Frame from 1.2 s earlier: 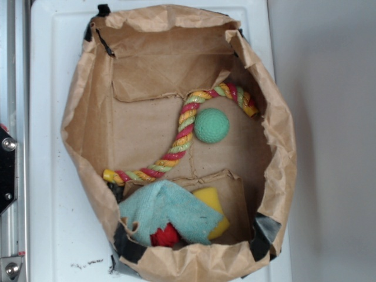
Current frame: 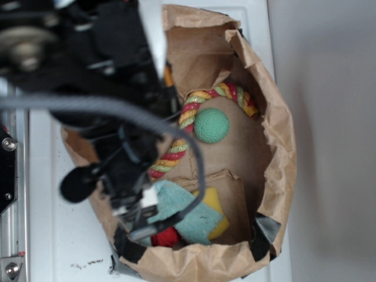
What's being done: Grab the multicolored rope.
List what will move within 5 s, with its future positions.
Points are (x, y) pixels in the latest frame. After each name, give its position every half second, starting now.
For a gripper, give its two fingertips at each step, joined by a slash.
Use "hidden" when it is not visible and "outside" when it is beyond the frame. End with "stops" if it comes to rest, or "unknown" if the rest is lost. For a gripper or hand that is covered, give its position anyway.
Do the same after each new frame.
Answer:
green dimpled ball: (211, 125) (211, 125) (211, 125) (211, 125) (211, 125) (211, 125) (210, 125) (209, 128) (207, 131) (206, 135) (206, 139)
robot's right gripper: (150, 101)/(171, 172) (179, 87)/(207, 144) (180, 85)/(208, 142) (161, 90)/(203, 127) (179, 98)/(219, 132) (189, 100)/(228, 134) (187, 95)/(224, 129) (178, 110)/(213, 145) (178, 109)/(214, 144) (177, 115)/(213, 149) (178, 117)/(212, 151)

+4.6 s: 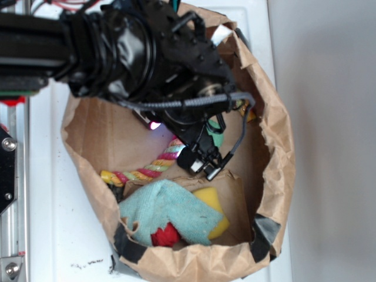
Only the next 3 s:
multicolored twisted rope: (182, 133) (182, 134) (182, 135) (182, 135) (176, 125) (169, 109) (164, 102)
green dimpled ball: (206, 136) (206, 140) (207, 144) (207, 146) (210, 148) (210, 143) (201, 126)
robot's right gripper: (177, 117)/(212, 151) (178, 117)/(212, 151) (188, 124)/(207, 142) (188, 124)/(204, 139) (186, 107)/(202, 125) (187, 87)/(200, 111) (185, 88)/(194, 118)

